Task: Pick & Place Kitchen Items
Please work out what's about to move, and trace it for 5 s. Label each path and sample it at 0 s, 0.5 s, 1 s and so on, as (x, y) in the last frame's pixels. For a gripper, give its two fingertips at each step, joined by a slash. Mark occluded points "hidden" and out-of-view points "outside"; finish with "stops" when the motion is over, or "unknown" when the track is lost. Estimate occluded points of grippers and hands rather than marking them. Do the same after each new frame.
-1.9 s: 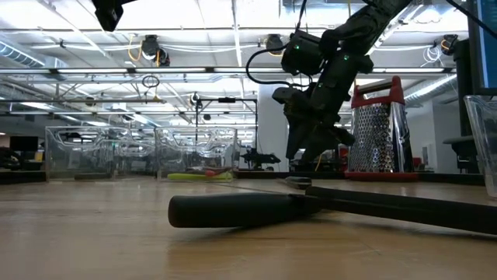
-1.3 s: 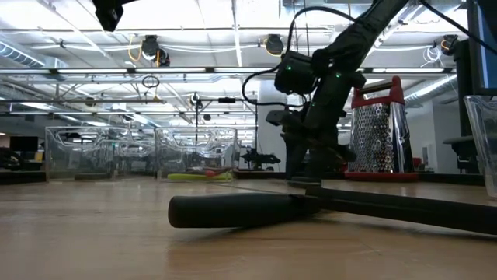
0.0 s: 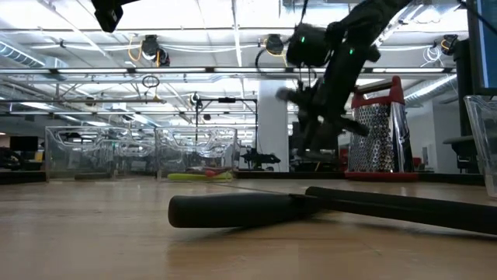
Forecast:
small dark-handled knife: (317, 157) (273, 56) hidden hidden hidden hidden hidden hidden hidden (119, 111) (107, 125)
robot's left gripper: outside outside outside (240, 4)/outside (262, 9)/outside (263, 2)/outside outside (232, 22)/(234, 12) (145, 82)/(152, 78) (121, 123)/(128, 121) (120, 124)/(126, 123)
robot's right gripper: (304, 166)/(311, 169) (267, 69)/(270, 76) (244, 10)/(245, 19) outside/(244, 5) outside/(244, 2) outside/(243, 1) outside/(243, 5) (245, 5)/(248, 30) (246, 9)/(248, 30) stops

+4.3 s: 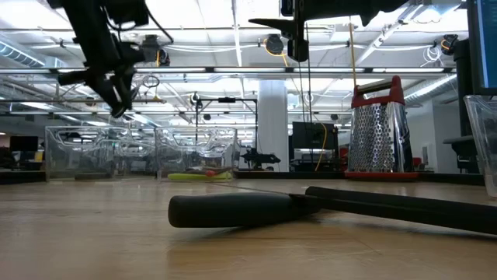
small dark-handled knife: (124, 105) (112, 119) (99, 134) (99, 145) (94, 153) (91, 162) (91, 169) (90, 175) stops
robot's left gripper: (124, 111)/(131, 109) (121, 126)/(127, 125) (91, 137)/(98, 137) (90, 149)/(96, 150) (82, 158)/(88, 160) (80, 162)/(94, 164) (102, 135)/(118, 134) (135, 78)/(146, 69) (167, 21)/(168, 16) (153, 8)/(153, 5) (128, 5)/(127, 2)
robot's right gripper: (246, 9)/(248, 30) (246, 10)/(248, 30) (246, 11)/(248, 30) (247, 14)/(248, 32) (247, 16)/(249, 33) (247, 16)/(249, 34) (247, 16)/(249, 33) (247, 15)/(249, 33) outside/(248, 11) outside outside

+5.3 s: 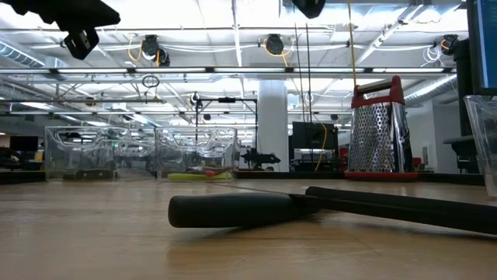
long black-handled knife: (368, 205) (368, 205) (368, 205) (368, 205) (368, 205) (375, 196) (351, 123) hidden hidden (205, 3) (205, 8)
robot's left gripper: (120, 19)/(119, 16) (110, 18)/(109, 15) (109, 9)/(108, 6) (110, 9)/(108, 6) (110, 9)/(108, 6) (110, 9)/(108, 6) (109, 9)/(108, 5) (108, 7)/(106, 3) (109, 6)/(107, 2) (136, 6)/outside (182, 17)/outside
robot's right gripper: outside (301, 24)/(295, 54) (375, 77)/(343, 122) (378, 194)/(353, 213) (362, 278)/(362, 271) (369, 278)/(372, 275) (346, 159)/(350, 167) outside outside outside (192, 6)/(194, 12)

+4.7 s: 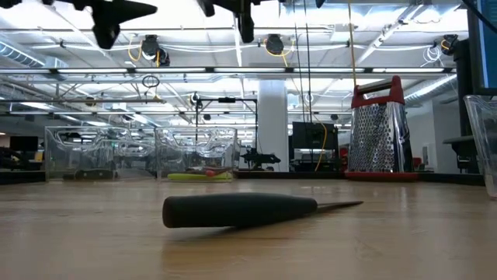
long black-handled knife: (205, 3) (205, 12) (205, 20) (201, 24) (197, 27) (193, 33) (189, 54) (170, 74) (152, 95) (134, 115) (116, 136)
robot's left gripper: (156, 7)/outside (192, 22)/outside (204, 43)/(209, 13) (206, 48)/(212, 19) (208, 54)/(214, 33) (212, 49)/(214, 42) (206, 70)/(208, 65) (185, 92)/(188, 88) (144, 101)/(148, 99) (123, 125)/(128, 124) (114, 148)/(119, 148)
robot's right gripper: outside/(191, 2) (195, 14)/(197, 20) (200, 21)/(203, 25) (194, 33)/(197, 37) (192, 28)/(195, 32) (186, 34)/(190, 39) (185, 35)/(196, 51) (210, 80)/(222, 92) (227, 69)/(232, 75) (231, 44)/(231, 44) (235, 47)/(235, 47)

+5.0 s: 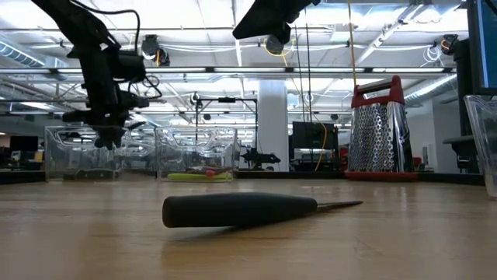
long black-handled knife: (116, 136) (107, 144) (98, 154) (90, 167) (85, 175) stops
robot's left gripper: (114, 148)/(119, 148) (98, 161)/(103, 160) (93, 163)/(100, 162) (94, 161)/(104, 160) (130, 111)/(138, 107) (140, 52)/(141, 49) (114, 24)/(114, 24) (125, 38)/(125, 38) (113, 66)/(113, 65) (107, 76)/(107, 75) (108, 76)/(107, 75)
robot's right gripper: (235, 47)/(235, 47) (237, 49)/(237, 49) (237, 49)/(237, 49) (237, 49)/(237, 49) (239, 33)/(239, 33) (239, 5)/(239, 5) (232, 11)/(231, 12) (254, 76)/(248, 80) (281, 124)/(259, 128) (314, 161)/(268, 163) (316, 209)/(265, 202)

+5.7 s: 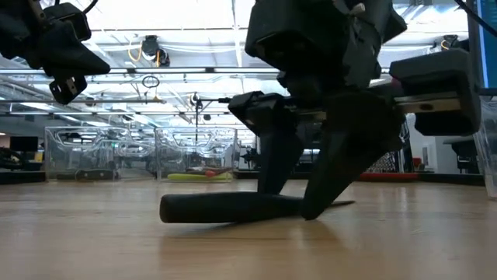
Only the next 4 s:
black-handled paring knife: (249, 207) (259, 207) (229, 159) (225, 187) (224, 198) (224, 198) (225, 198) (227, 187) (230, 158)
robot's left gripper: (110, 72)/(109, 70) (111, 72)/(110, 69) (120, 42)/(119, 39) (132, 52)/(129, 32) (137, 63)/(133, 33) (135, 69)/(131, 38) (133, 69)/(128, 38) (130, 69)/(124, 38) (120, 64)/(115, 28)
robot's right gripper: (311, 250)/(273, 235) (297, 252)/(283, 246) (263, 192)/(253, 187) (240, 126)/(238, 125) (249, 126)/(232, 124) (250, 228)/(226, 213) (279, 268)/(269, 261) (265, 239)/(256, 232) (248, 190)/(240, 185)

